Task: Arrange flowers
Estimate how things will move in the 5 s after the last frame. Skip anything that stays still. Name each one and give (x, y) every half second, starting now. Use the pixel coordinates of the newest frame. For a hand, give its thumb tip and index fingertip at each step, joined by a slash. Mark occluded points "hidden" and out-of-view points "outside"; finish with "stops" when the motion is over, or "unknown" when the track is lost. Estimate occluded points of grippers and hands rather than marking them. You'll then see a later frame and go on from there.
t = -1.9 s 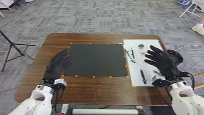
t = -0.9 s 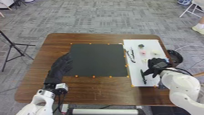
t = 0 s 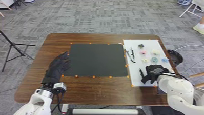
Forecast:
slender green leafy sprig: (142, 76) (143, 76) (143, 75) (142, 73) (130, 66) (111, 58) (88, 60) (81, 63) (78, 67) (78, 70) (77, 71)
left robot hand: (70, 59)/(68, 51) (68, 60)/(65, 51) (68, 60)/(65, 51) (67, 59)/(63, 50) (69, 51)/(66, 42) (73, 40)/(71, 30) (79, 31)/(78, 20) (85, 32)/(83, 20) (86, 31)/(84, 19) (85, 31)/(82, 19) (81, 31)/(77, 20)
right robot hand: (142, 81)/(147, 69) (139, 80)/(144, 69) (140, 78)/(140, 71) (140, 76)/(141, 71) (129, 69)/(129, 64) (110, 61)/(110, 57) (87, 63)/(88, 59) (80, 66)/(81, 61) (78, 70)/(78, 65) (77, 72)/(80, 65) (79, 78)/(85, 72)

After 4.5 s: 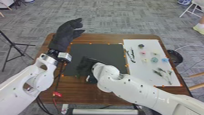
left robot hand: (85, 31)/(82, 19) (81, 31)/(77, 20) (79, 31)/(75, 21) (79, 31)/(76, 21) (79, 31)/(76, 21) (79, 30)/(75, 20) (77, 31)/(76, 20) (78, 31)/(76, 20) (79, 31)/(76, 21) (80, 31)/(76, 21) (80, 33)/(77, 22)
right robot hand: (77, 72)/(80, 65) (79, 78)/(85, 72) (81, 84)/(89, 79) (79, 86)/(88, 82) (75, 84)/(84, 80) (75, 81)/(84, 77) (74, 79)/(81, 75) (76, 78)/(82, 74) (78, 79)/(85, 74) stops

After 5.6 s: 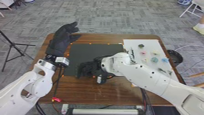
left robot hand: (81, 35)/(77, 22) (81, 35)/(76, 23) (81, 36)/(77, 23) (82, 37)/(77, 23) (81, 35)/(77, 22) (80, 35)/(76, 22) (81, 33)/(76, 20) (80, 33)/(76, 20) (80, 32)/(75, 19) (80, 31)/(73, 18) (78, 34)/(72, 22)
right robot hand: (78, 78)/(84, 73) (78, 82)/(84, 76) (77, 80)/(83, 75) (76, 78)/(82, 73) (74, 78)/(81, 74) (73, 67)/(83, 67) (72, 66)/(81, 65) (74, 67)/(81, 63) (73, 65)/(81, 60) (72, 62)/(81, 56) (97, 54)/(106, 47)

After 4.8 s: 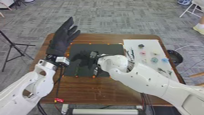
bushy branched green sprig: (164, 75) (164, 75) (164, 75) (164, 75) (162, 74) (160, 73) (153, 67) (130, 62) (103, 59) (99, 65) (96, 65)
left robot hand: (80, 31)/(72, 17) (76, 38)/(72, 27) (74, 40)/(70, 30) (73, 40)/(69, 31) (72, 40)/(68, 30) (70, 39)/(66, 29) (70, 38)/(66, 29) (74, 33)/(71, 23) (79, 26)/(76, 15) (73, 27)/(70, 17) (66, 43)/(64, 34)
right robot hand: (71, 61)/(80, 54) (127, 46)/(136, 39) (161, 55)/(173, 50) (165, 68)/(179, 64) (163, 75)/(172, 70) (164, 77)/(167, 72) (158, 70)/(161, 66) (134, 65)/(136, 60) (106, 60)/(108, 56) (102, 68)/(103, 63) (99, 69)/(100, 63)

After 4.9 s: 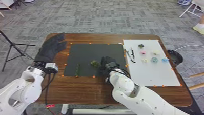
bushy branched green sprig: (97, 65) (94, 65) stops
left robot hand: (67, 42)/(64, 33) (65, 47)/(62, 38) (67, 48)/(64, 40) (70, 48)/(67, 39) (72, 47)/(69, 38) (73, 46)/(71, 37) (72, 46)/(68, 37) (66, 47)/(62, 38) (62, 49)/(57, 40) (59, 47)/(54, 39) (59, 47)/(54, 39)
right robot hand: (100, 69)/(102, 63) (96, 69)/(97, 64) (94, 69)/(95, 64) (94, 69)/(95, 64) (93, 69)/(95, 64) (91, 69)/(94, 63) (89, 68)/(94, 62) (92, 58)/(102, 52) (112, 50)/(120, 43) (126, 60)/(133, 50) (129, 60)/(135, 52)

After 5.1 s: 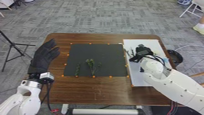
dark forked sprig: (131, 56) (131, 55) (127, 56) (120, 61) (112, 65) (109, 67) (107, 67) (106, 68) (106, 67) stops
right robot hand: (129, 60)/(136, 52) (132, 58)/(135, 52) (128, 60)/(128, 55) (121, 66)/(121, 60) (112, 70)/(113, 64) (109, 71)/(109, 66) (108, 72)/(109, 66) (107, 72)/(108, 65) (108, 62)/(113, 56) (116, 51)/(123, 45) (144, 41)/(148, 33)

